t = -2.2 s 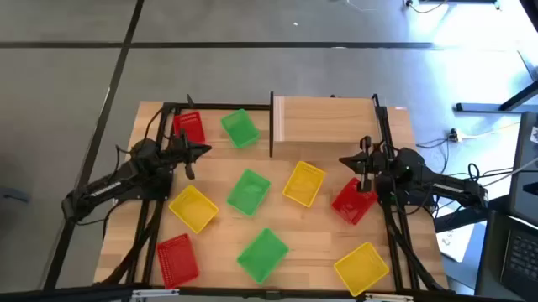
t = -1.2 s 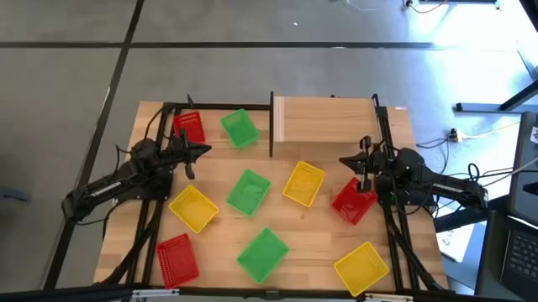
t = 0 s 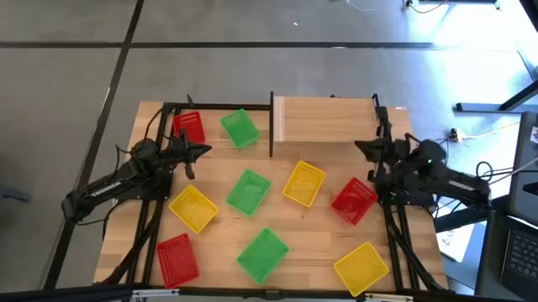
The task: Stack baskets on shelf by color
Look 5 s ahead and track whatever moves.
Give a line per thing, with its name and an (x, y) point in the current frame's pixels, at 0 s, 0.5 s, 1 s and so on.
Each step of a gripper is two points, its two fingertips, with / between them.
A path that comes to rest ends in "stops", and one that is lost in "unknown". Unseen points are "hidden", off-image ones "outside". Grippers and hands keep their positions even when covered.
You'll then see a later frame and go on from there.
red plastic basket: (354, 200) (354, 200) (354, 200) (354, 200) (354, 200) (354, 200) (354, 200) (354, 200) (353, 198) (350, 190) (349, 173)
robot's left gripper: (212, 147)/(212, 147) (212, 147)/(212, 147) (206, 144)/(206, 144) (207, 133)/(207, 133) stops
robot's right gripper: (354, 142)/(354, 142) (335, 137)/(335, 137) (325, 138)/(325, 138) (337, 161)/(337, 161) (341, 175)/(342, 174) (345, 203)/(349, 199) (336, 214)/(341, 210) (335, 212)/(339, 208) (336, 211)/(336, 210) (339, 201)/(339, 201) (325, 183)/(325, 183)

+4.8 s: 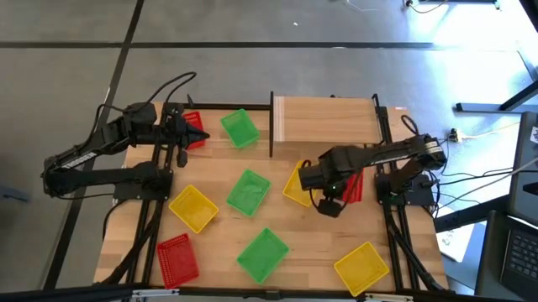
red plastic basket: (347, 182) (351, 160) (356, 138) (360, 116) (367, 116) stops
robot's left gripper: (210, 135)/(210, 135) (215, 131)/(215, 131) (224, 122)/(224, 122) (223, 120)/(223, 120) (223, 120)/(223, 120) (223, 120)/(223, 120) (223, 120)/(223, 120) (223, 131)/(223, 131) (224, 145)/(224, 145) (216, 159)/(216, 159) (216, 160)/(216, 160)
robot's right gripper: (333, 195)/(333, 195) (318, 154)/(318, 154) (325, 123)/(325, 123) (349, 129)/(349, 129) (358, 135)/(358, 135) (360, 134)/(360, 132) (352, 126)/(352, 121) (338, 146)/(337, 141) (331, 187)/(329, 183) (319, 199)/(317, 195) (318, 196)/(315, 194)

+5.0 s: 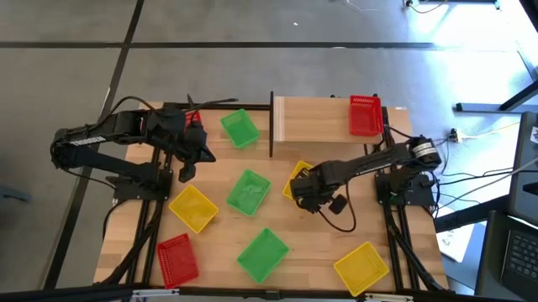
yellow plastic basket: (304, 184) (304, 184) (306, 180) (309, 167) (312, 155) (317, 133) (325, 119) stops
robot's right gripper: (318, 196)/(315, 194) (317, 195)/(314, 193) (314, 192)/(314, 192) (304, 192)/(304, 192) (296, 168)/(296, 168) (301, 124)/(301, 124) (312, 118)/(312, 118) (305, 123)/(308, 122) (305, 113)/(309, 112) (291, 117)/(295, 115) (295, 117)/(299, 115)

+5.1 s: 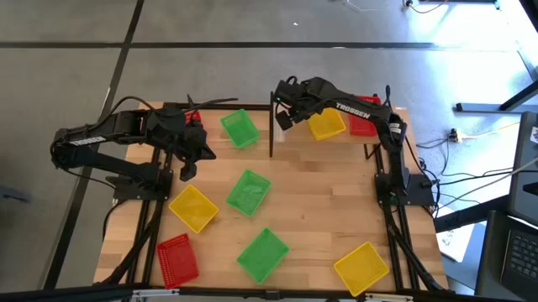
green plastic basket: (249, 192) (249, 192) (249, 192) (249, 192) (249, 192) (249, 192) (252, 194) (257, 199) stops
robot's left gripper: (217, 157)/(217, 157) (217, 157)/(217, 157) (216, 158)/(216, 160) (222, 167)/(225, 169) (231, 184)/(233, 186) (235, 184)/(238, 187) (237, 185)/(239, 188) (236, 185)/(239, 188) (246, 188)/(248, 190) stops
robot's right gripper: (299, 115)/(302, 113) (304, 108)/(308, 106) (289, 114)/(292, 110) (291, 133)/(293, 128) (305, 150)/(306, 144) (308, 155)/(308, 150) stops

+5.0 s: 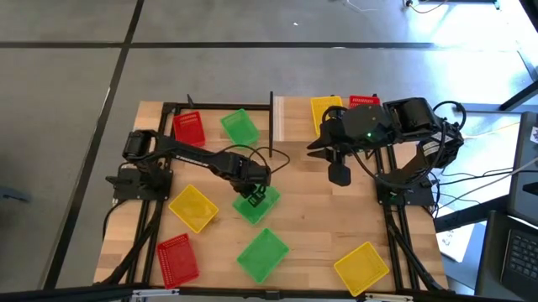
green plastic basket: (256, 201) (253, 204) (259, 181) (272, 142) (288, 114) (291, 114) (291, 114) (291, 118) stops
robot's left gripper: (248, 189)/(250, 192) (248, 192)/(248, 192) (242, 183)/(242, 183) (255, 133)/(255, 133) (280, 110)/(280, 110) (280, 110)/(280, 110) (278, 110)/(279, 110) (279, 114)/(280, 115) (279, 112)/(279, 112) (276, 105)/(276, 105) (259, 125)/(259, 125)
robot's right gripper: (308, 155)/(308, 149) (308, 155)/(308, 149) (308, 155)/(308, 149) (308, 147)/(309, 142) (311, 135)/(312, 130) (323, 115)/(326, 110) (322, 114)/(325, 109) (322, 114)/(325, 109) (322, 114)/(325, 109) (315, 145)/(316, 139) (293, 160)/(294, 155)

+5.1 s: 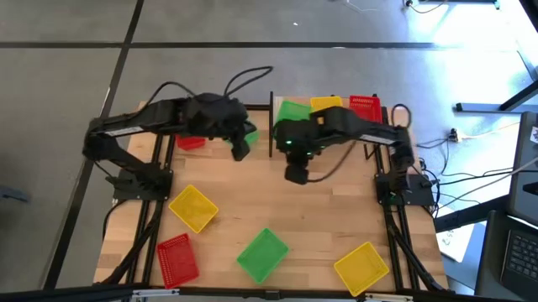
robot's left gripper: (256, 128)/(256, 128) (232, 127)/(232, 127) (231, 128)/(231, 128) (226, 128)/(226, 128) (221, 131)/(221, 131) (221, 132)/(221, 132) (221, 132)/(221, 132) (222, 138)/(222, 138) stops
robot's right gripper: (290, 161)/(291, 156) (284, 152)/(286, 148) (286, 139)/(287, 135) (287, 144)/(287, 141) (303, 160)/(303, 156) (334, 197)/(334, 193) (355, 232)/(354, 229) (362, 249)/(360, 246) (363, 245)/(362, 242) (356, 248)/(354, 244) (355, 248)/(354, 246)

